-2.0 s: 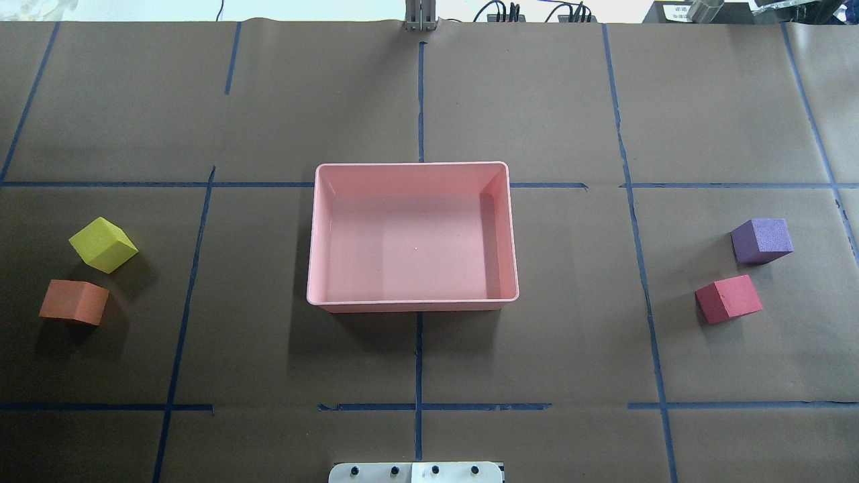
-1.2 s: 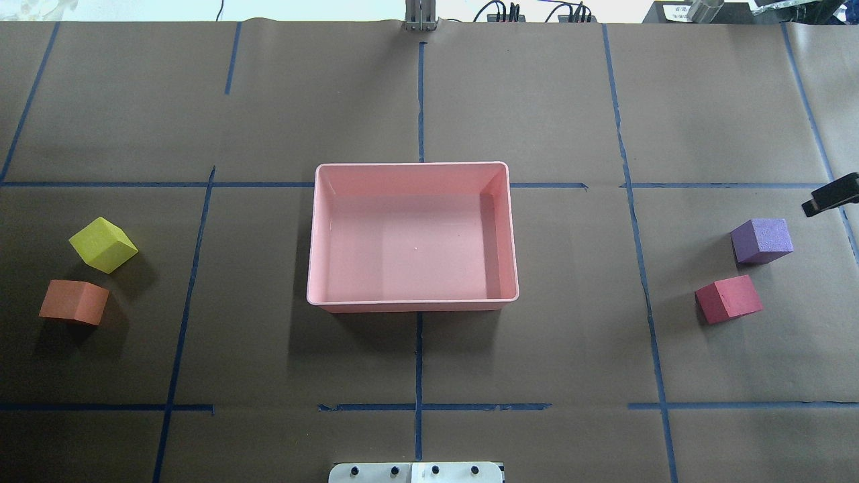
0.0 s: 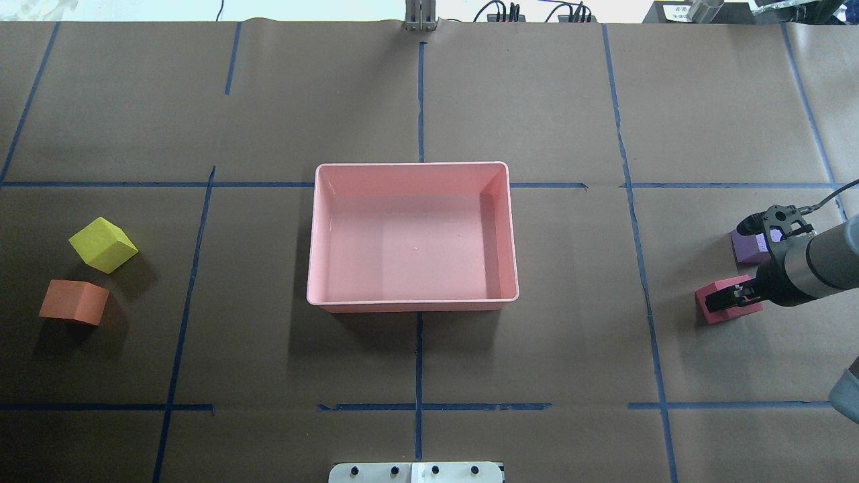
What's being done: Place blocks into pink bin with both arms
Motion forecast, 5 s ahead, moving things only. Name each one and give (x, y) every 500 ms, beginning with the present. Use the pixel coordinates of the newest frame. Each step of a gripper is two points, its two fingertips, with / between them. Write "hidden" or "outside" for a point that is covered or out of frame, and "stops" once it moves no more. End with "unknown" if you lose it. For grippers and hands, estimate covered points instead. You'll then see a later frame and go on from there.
red block: (729, 299) (727, 297) (706, 269) (593, 208) (500, 205) (459, 248) stops
yellow block: (103, 246) (103, 246) (103, 246) (103, 246) (103, 246) (103, 246) (103, 246) (103, 246) (106, 246) (128, 225) (215, 235)
robot's left gripper: outside outside outside outside outside outside (29, 197)/(62, 227) (74, 225)/(105, 250) (88, 241)/(113, 262) (113, 221)/(132, 237) (156, 174)/(181, 183)
robot's right gripper: (703, 306)/(747, 296) (702, 305)/(732, 298) (664, 261)/(697, 256) (563, 212)/(601, 212) (448, 211)/(488, 216) (419, 211)/(477, 220) (480, 192)/(539, 196) (505, 192)/(563, 194) (512, 196)/(570, 197) (519, 183)/(578, 184) (580, 169)/(637, 162)

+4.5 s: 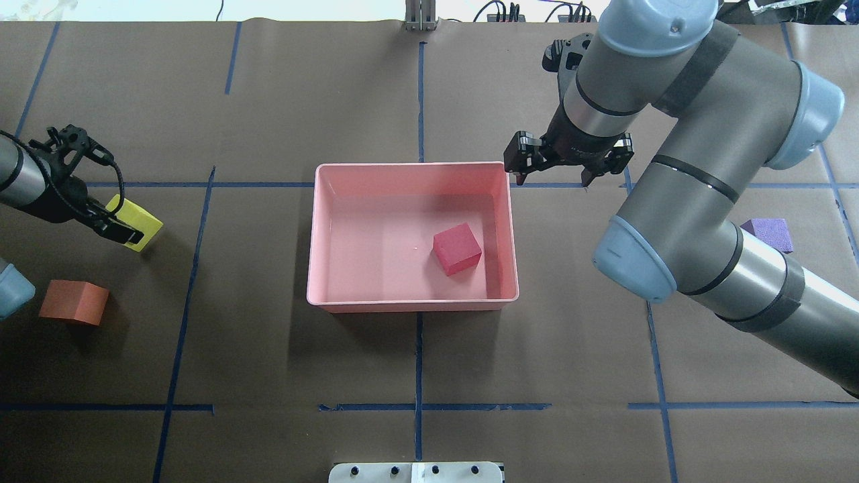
yellow block: (130, 223) (223, 236) (315, 250) (408, 264) (416, 274) stops
purple block: (761, 240) (761, 240) (761, 240) (761, 240) (761, 240) (761, 240) (761, 240) (744, 223) (679, 205) (589, 194) (500, 182)
robot's left gripper: (116, 217)/(135, 232) (161, 172)/(187, 180) (261, 174)/(293, 175) (312, 212)/(371, 212) (315, 216)/(374, 217) (315, 217)/(374, 218) (314, 217)/(373, 218) (308, 220)/(367, 222) (249, 209)/(306, 228) (133, 177)/(179, 210) (27, 188)/(68, 220)
robot's right gripper: (521, 181)/(580, 182) (589, 169)/(645, 160) (681, 161)/(733, 147) (749, 213)/(797, 199) (764, 232)/(813, 226) (745, 246)/(794, 240) (739, 258)/(782, 252) (724, 243)/(754, 239) (676, 205)/(709, 201) (587, 174)/(623, 175) (482, 186)/(518, 192)

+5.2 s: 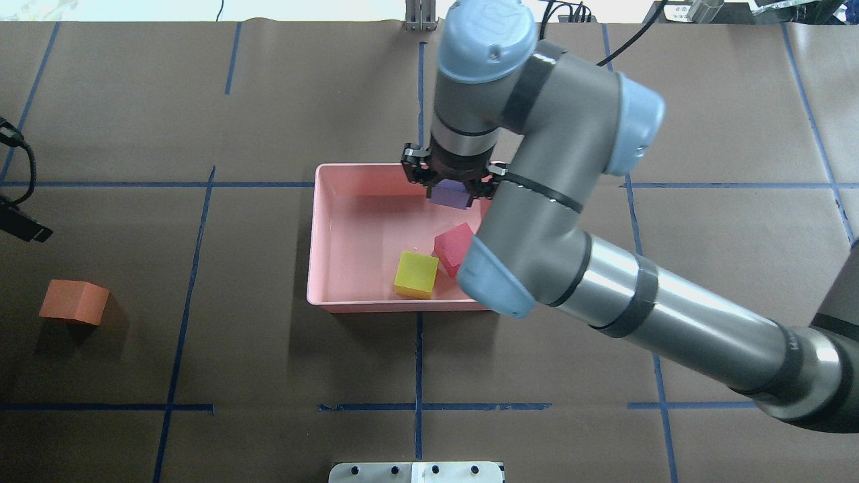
purple block: (452, 189) (408, 218) (414, 223) stops
orange block: (74, 302) (74, 302) (74, 302) (74, 302) (75, 302) (77, 302) (92, 286) (149, 233) (218, 200) (309, 244) (353, 272)
robot's left gripper: outside/(40, 231) outside/(18, 244) outside/(24, 260) (5, 288)/(54, 289) (33, 302)/(82, 302) (52, 307)/(99, 308) (68, 297)/(100, 297) (139, 236)/(174, 235) (246, 210)/(286, 208) (291, 215)/(353, 211) (211, 184)/(271, 198)
robot's right gripper: (437, 193)/(472, 201) (378, 206)/(425, 217) (406, 187)/(461, 197) (454, 182)/(508, 189) (466, 184)/(520, 191) (473, 188)/(527, 194) (475, 186)/(530, 192) (512, 172)/(567, 175) (586, 149)/(640, 147) (644, 140)/(697, 134) (709, 139)/(760, 127)

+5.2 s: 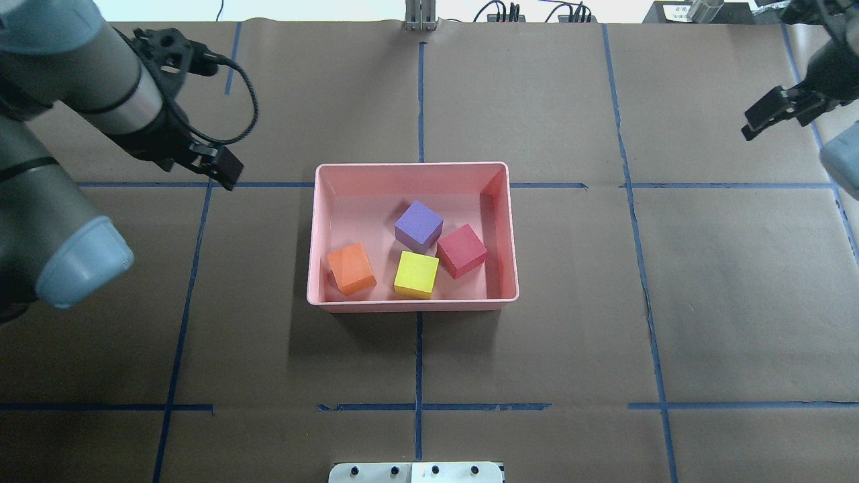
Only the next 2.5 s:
robot's left gripper: (151, 154)/(209, 173) outside/(9, 121) outside outside outside outside
robot's right gripper: (758, 140)/(807, 127) outside outside outside stops

